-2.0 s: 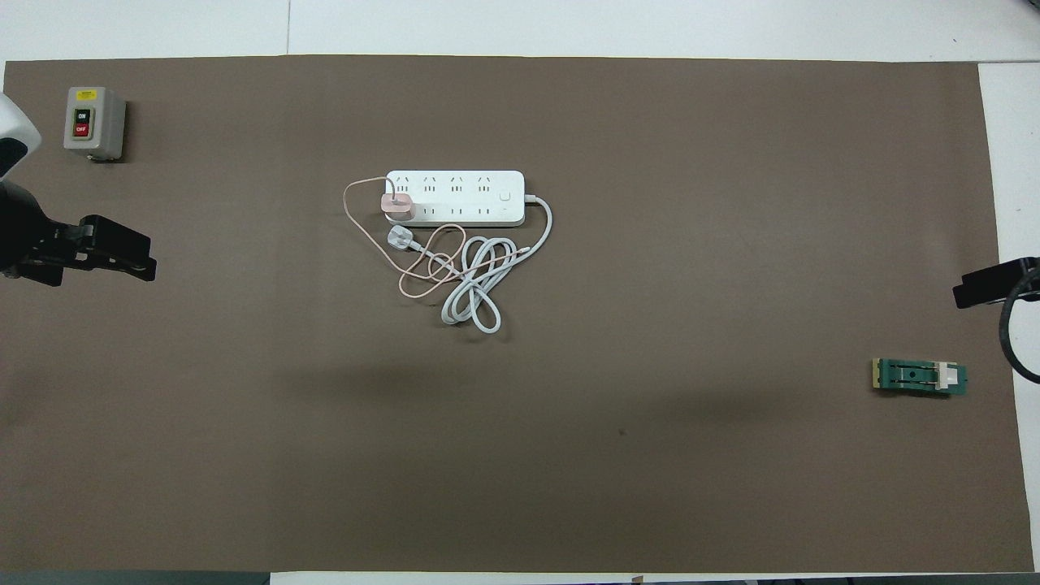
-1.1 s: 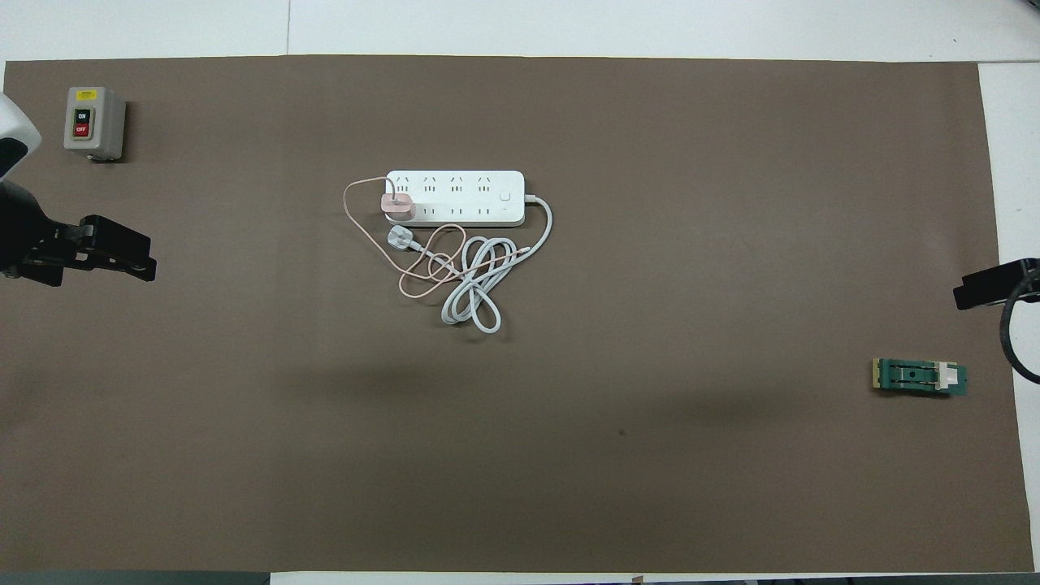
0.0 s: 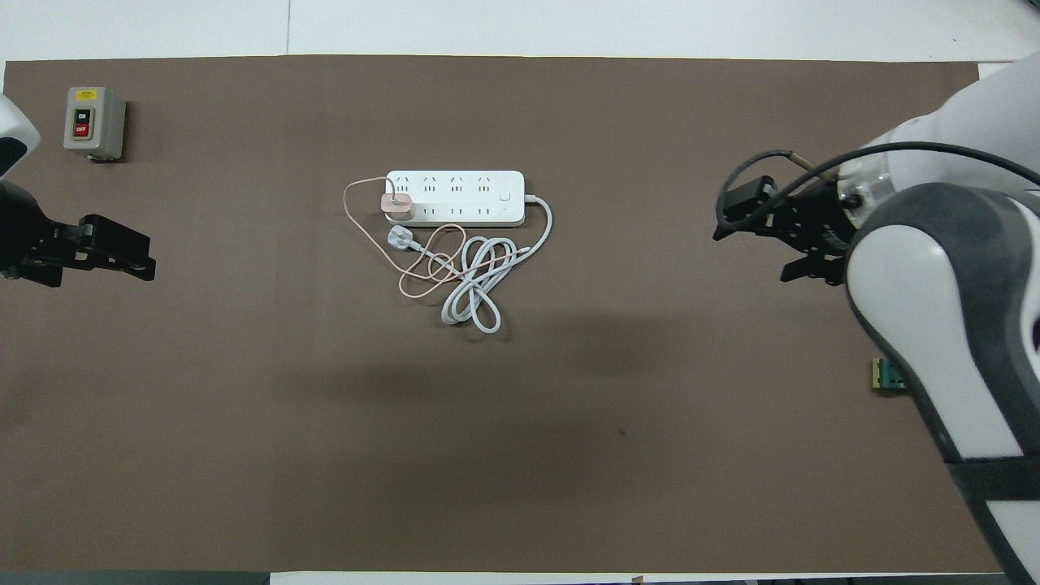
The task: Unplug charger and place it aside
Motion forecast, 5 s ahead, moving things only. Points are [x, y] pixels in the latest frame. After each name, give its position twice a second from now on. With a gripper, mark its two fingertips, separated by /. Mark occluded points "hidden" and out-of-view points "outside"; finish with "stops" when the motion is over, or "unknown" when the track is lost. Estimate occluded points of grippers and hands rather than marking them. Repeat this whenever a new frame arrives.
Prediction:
pink charger: [396, 205] [396, 205] [396, 205] [396, 205] [396, 205] [396, 205] [396, 205] [396, 205] [396, 205] [367, 199] [302, 190]
robot's left gripper: [146, 270]/[58, 277] [151, 255]/[66, 286] [255, 186]/[221, 250] [348, 163]/[340, 223] [379, 162]/[375, 219] [392, 170]/[389, 226] [395, 185]/[393, 221] [395, 198]/[394, 216] [395, 198]/[394, 216] [392, 196]/[391, 215] [291, 183]/[288, 202]
robot's right gripper: [777, 271]/[716, 233] [610, 265]/[577, 206] [527, 250]/[516, 192] [513, 235]/[508, 181] [508, 231]/[503, 177] [507, 224]/[502, 170] stops

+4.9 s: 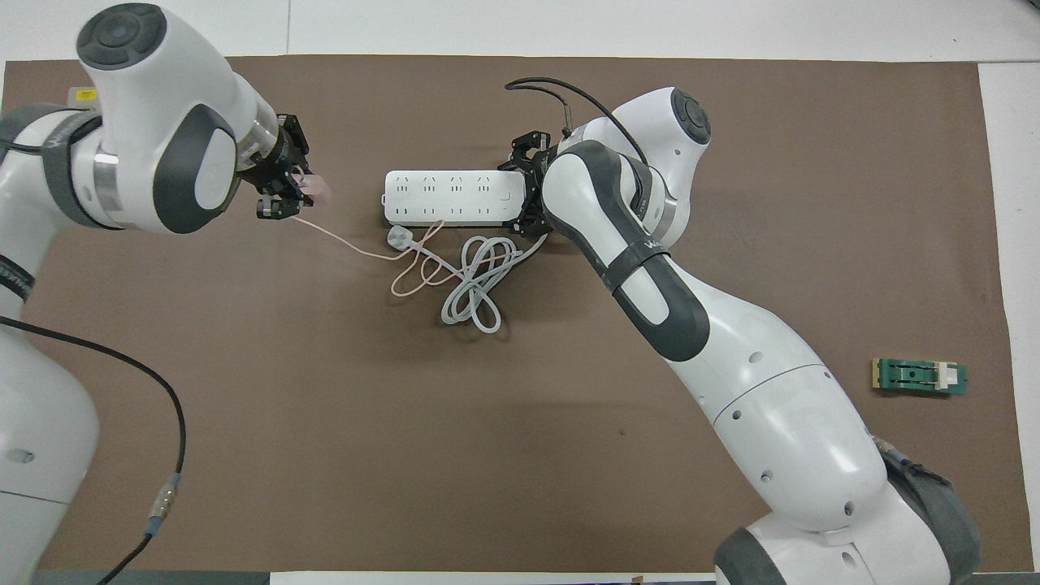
pink charger: [314, 188] [256, 198] [166, 231] [151, 268] [181, 278] [202, 266] [208, 258] stops
robot's left gripper: [310, 181]/[308, 201] [224, 200]/[216, 220] [139, 230]/[125, 248] [166, 262]/[152, 278] [176, 260]/[144, 299] [113, 241]/[48, 279] [102, 251]/[25, 279] [68, 278]/outside [103, 284]/[15, 298] [107, 284]/[20, 295] [111, 273]/[26, 283]
robot's right gripper: [508, 222]/[502, 173] [508, 222]/[502, 171] [522, 201]/[515, 140] [609, 191]/[591, 121] [809, 196]/[754, 134] [986, 167]/[898, 164] outside/[993, 255] outside/[990, 265] outside/[983, 279] stops

